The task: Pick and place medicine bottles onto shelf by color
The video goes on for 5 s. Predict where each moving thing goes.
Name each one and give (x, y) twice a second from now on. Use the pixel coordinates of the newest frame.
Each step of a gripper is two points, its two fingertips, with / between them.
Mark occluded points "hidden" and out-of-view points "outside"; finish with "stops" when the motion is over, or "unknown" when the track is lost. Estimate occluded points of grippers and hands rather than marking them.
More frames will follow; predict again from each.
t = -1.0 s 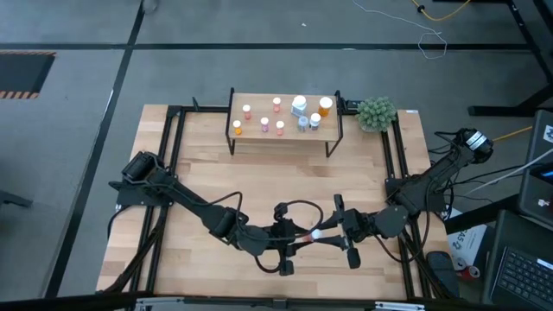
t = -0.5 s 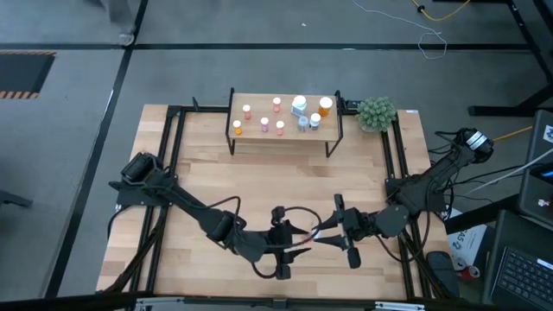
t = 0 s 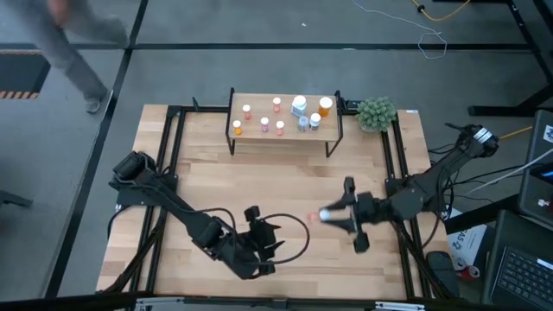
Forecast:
pink bottle with white cap: (319, 216) (327, 149) (326, 137) (327, 127) stops
robot's left gripper: (283, 227)/(287, 240) (259, 183)/(265, 195) (248, 153)/(255, 163) (242, 137)/(250, 146) (241, 133)/(249, 142) (241, 133)/(249, 142) (241, 133)/(249, 142) (241, 134)/(249, 143) (244, 139)/(249, 150) (224, 142)/(231, 152) (229, 154)/(234, 163)
robot's right gripper: (321, 226)/(319, 216) (325, 149)/(328, 142) (328, 114)/(333, 109) (322, 127)/(326, 123) (325, 126)/(329, 122) (325, 126)/(329, 122) (323, 127)/(330, 119) (326, 120)/(334, 112) (334, 108)/(341, 101) (337, 139)/(339, 131) (348, 174)/(344, 163)

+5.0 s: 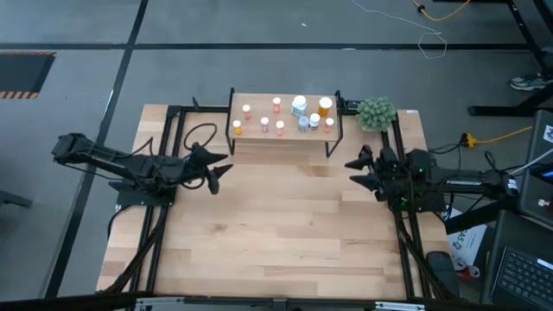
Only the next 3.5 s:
robot's left gripper: (229, 155)/(234, 164) (226, 164)/(228, 174) (221, 165)/(222, 175) stops
robot's right gripper: (349, 176)/(344, 165) (346, 181)/(343, 170) (344, 186)/(340, 174) (344, 189)/(340, 177) (344, 181)/(343, 169) stops

